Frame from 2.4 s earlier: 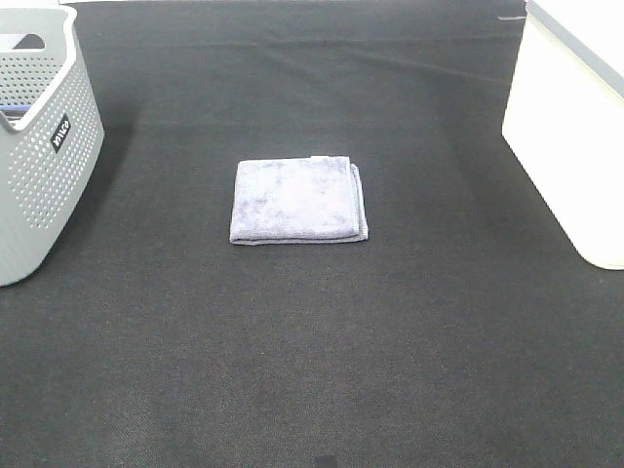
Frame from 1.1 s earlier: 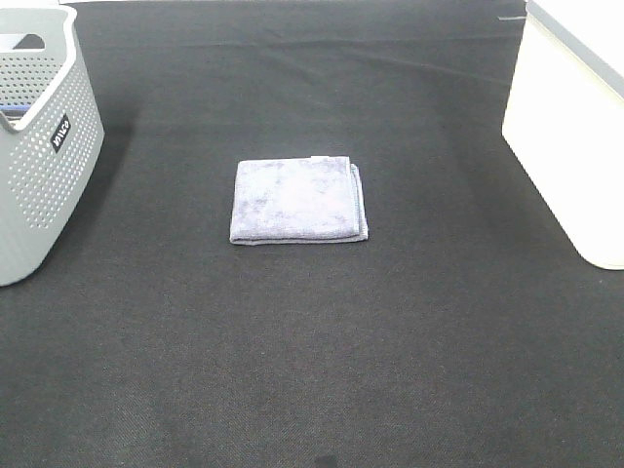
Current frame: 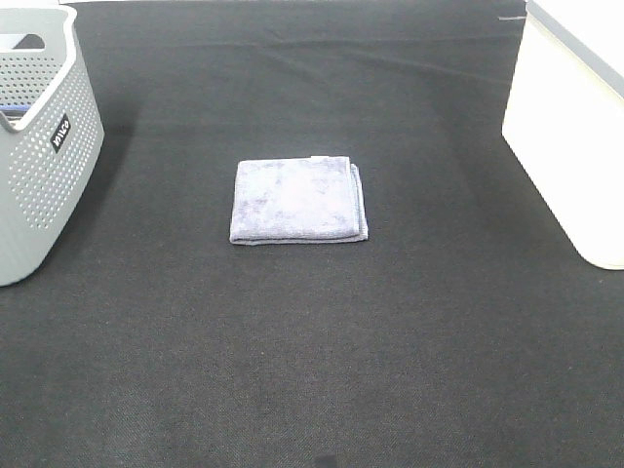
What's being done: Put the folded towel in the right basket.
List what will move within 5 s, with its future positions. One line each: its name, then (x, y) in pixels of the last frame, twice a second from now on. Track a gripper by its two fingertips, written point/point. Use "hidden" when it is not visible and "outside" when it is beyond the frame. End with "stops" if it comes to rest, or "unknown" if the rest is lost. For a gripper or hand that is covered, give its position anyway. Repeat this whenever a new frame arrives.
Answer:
black robot gripper: outside outside outside outside outside outside (385, 79)/(433, 88) (368, 122)/(414, 132) (352, 164)/(395, 177) (334, 186)/(373, 196) (331, 184)/(353, 186)

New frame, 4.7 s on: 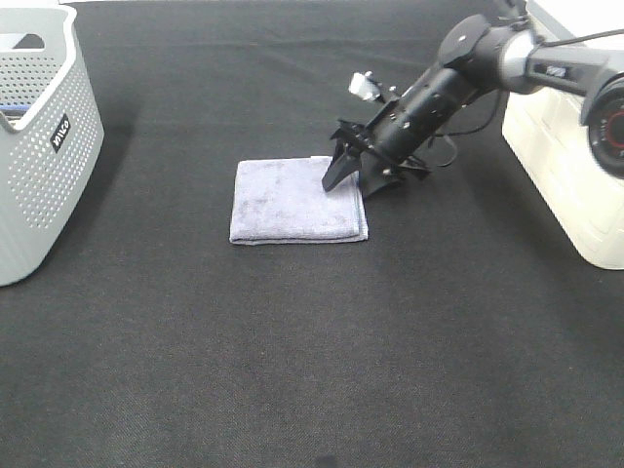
folded lavender towel: (298, 200) (306, 193) (377, 90) (470, 19) hidden hidden hidden hidden hidden hidden hidden
black robot gripper: (326, 189)/(363, 196) (337, 179)/(345, 178) (368, 55)/(373, 55) outside outside outside outside outside outside outside outside

